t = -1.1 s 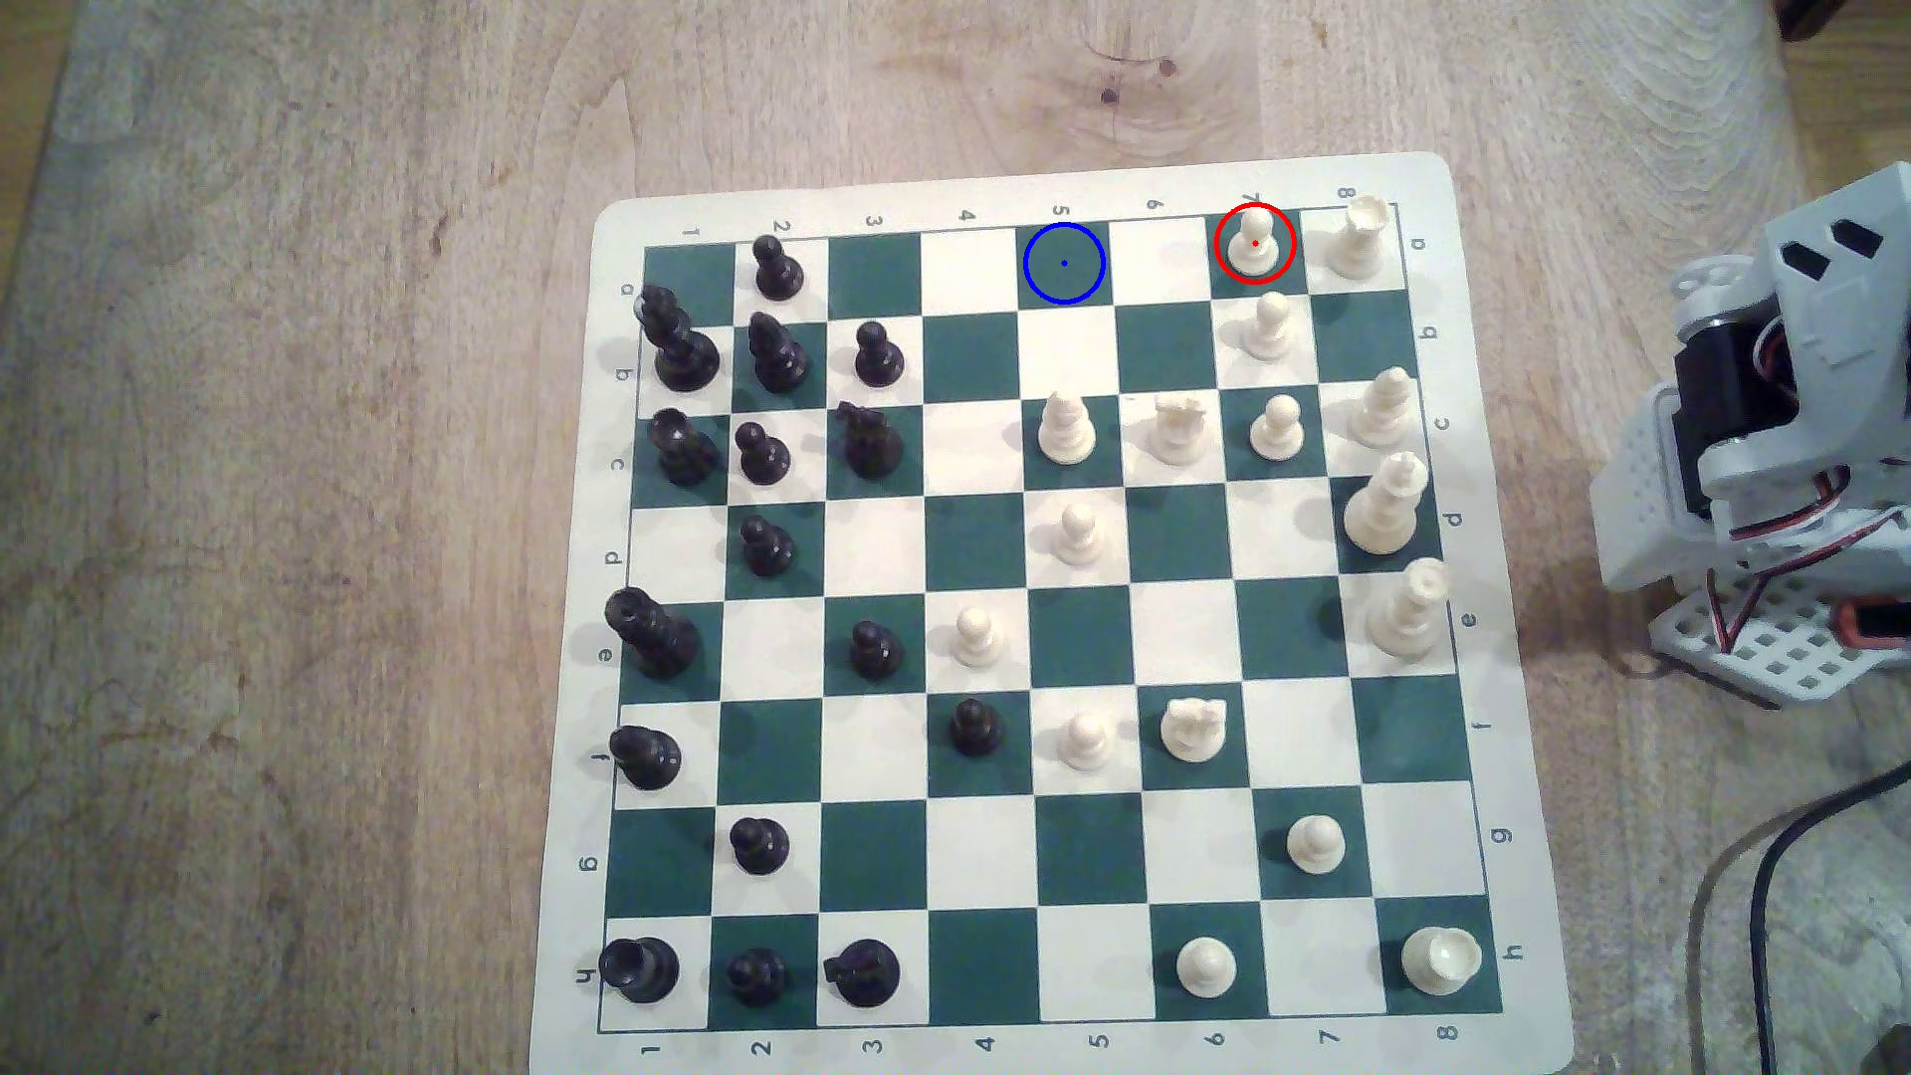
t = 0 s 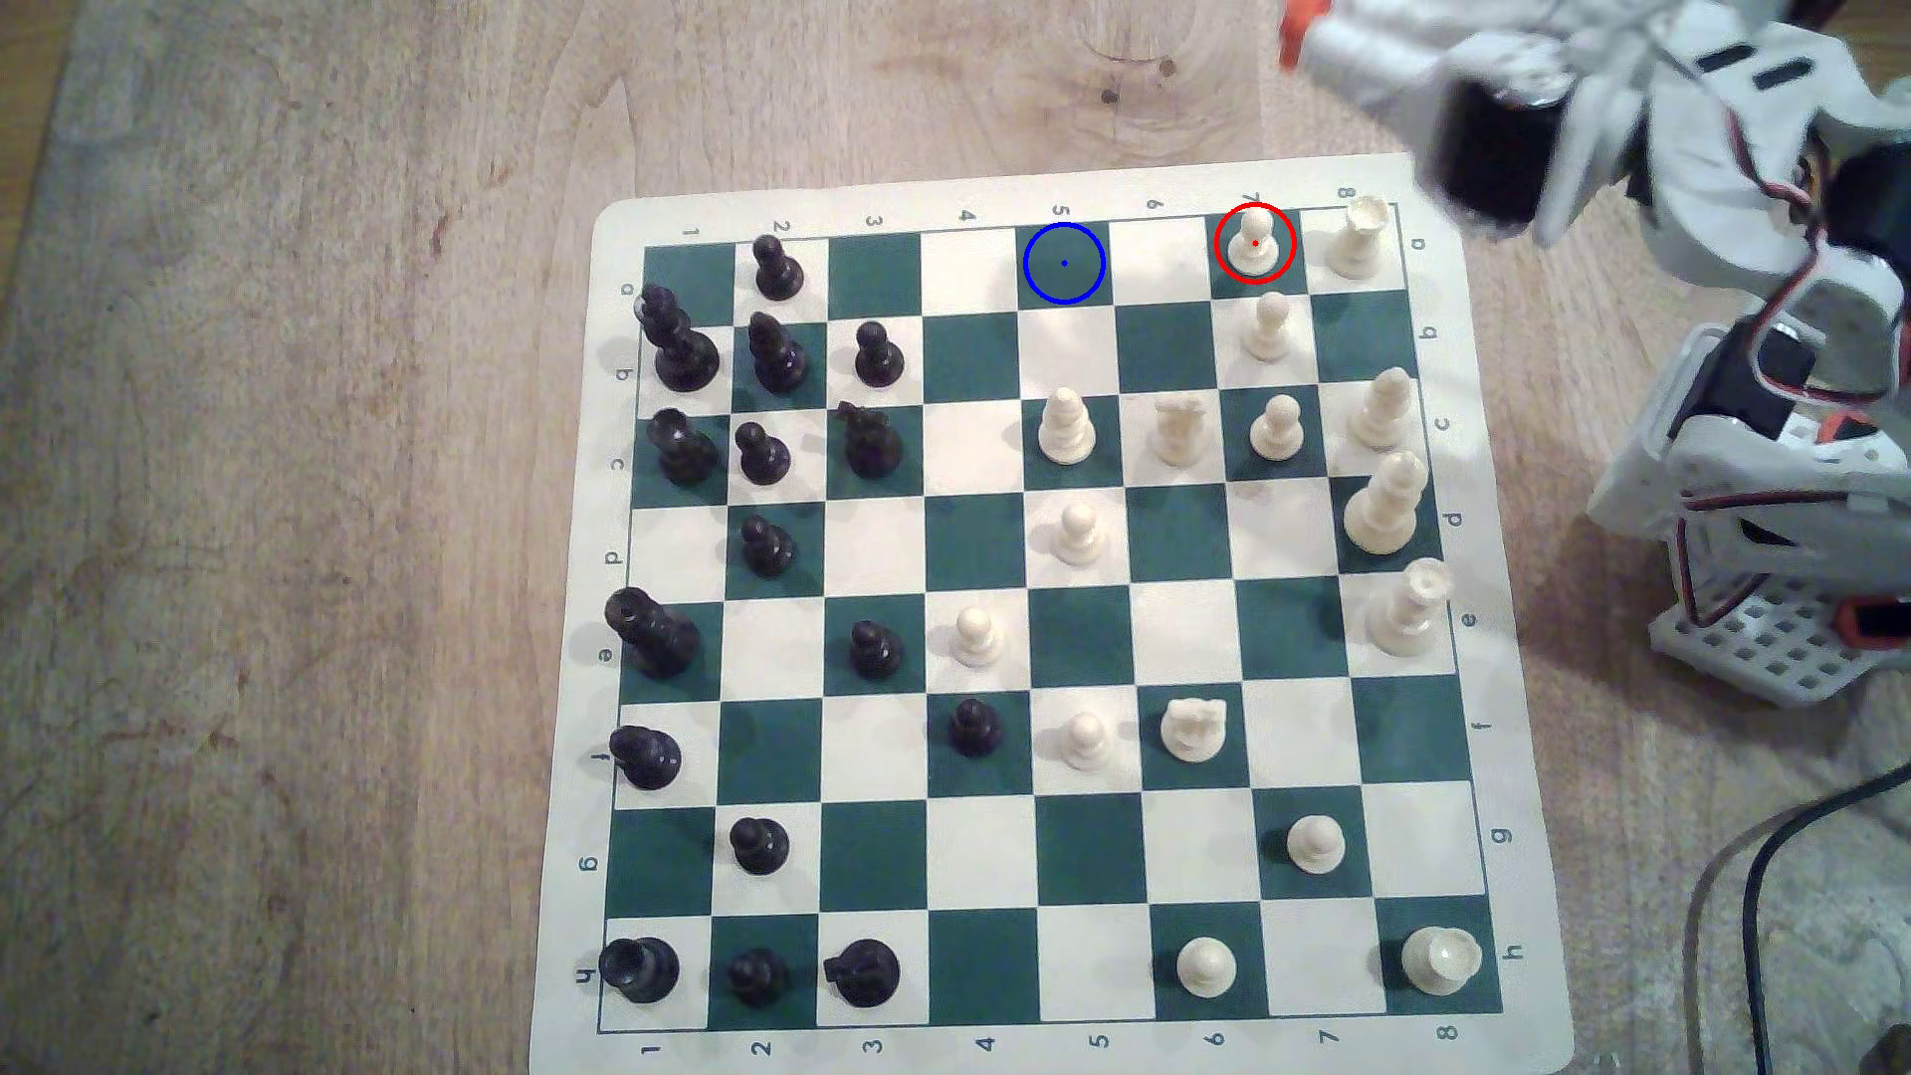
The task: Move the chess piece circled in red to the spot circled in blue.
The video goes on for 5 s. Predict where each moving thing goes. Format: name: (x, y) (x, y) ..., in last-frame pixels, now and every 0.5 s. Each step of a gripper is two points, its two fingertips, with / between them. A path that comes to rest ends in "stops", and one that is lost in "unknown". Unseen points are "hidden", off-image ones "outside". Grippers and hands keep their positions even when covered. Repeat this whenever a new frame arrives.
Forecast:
white pawn: (1254, 242) (1254, 242) (1254, 242) (1254, 242) (1254, 242) (1254, 242) (1254, 239) (1253, 236) (1251, 231) (1170, 220) (1090, 223)
gripper: (1239, 73)/(1239, 73) (1321, 203)/(1335, 188) (1309, 269)/(1332, 241) (1258, 255)/(1279, 229) (1259, 272)/(1279, 247) (1236, 241)/(1259, 213) (1228, 234)/(1249, 210) (1228, 238)/(1241, 222) (1225, 241)/(1235, 230) (1156, 230)/(1164, 217) (1060, 248)/(1067, 235)

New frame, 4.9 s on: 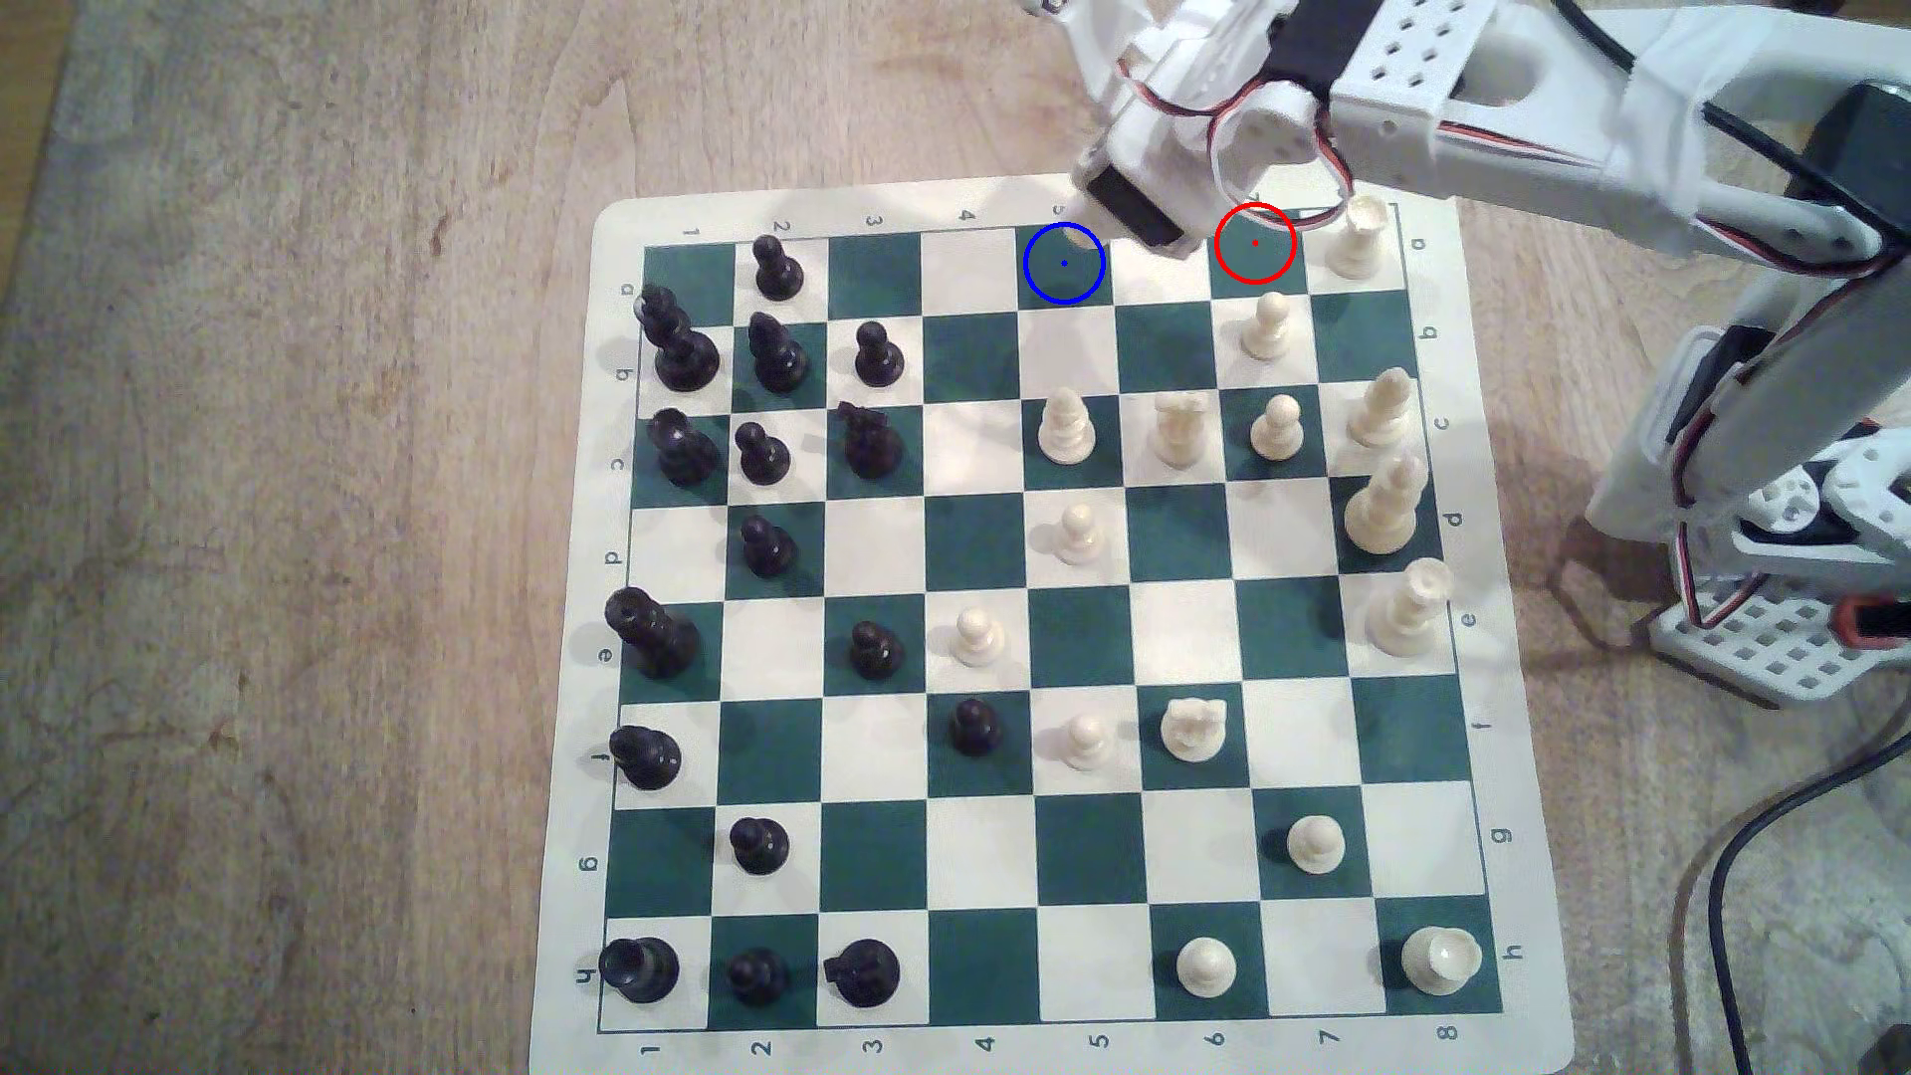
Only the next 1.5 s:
white pawn: (1096, 215) (1075, 244) (1065, 257) (1064, 257)
gripper: (1076, 230)/(1083, 216) (1050, 280)/(1056, 266) stops

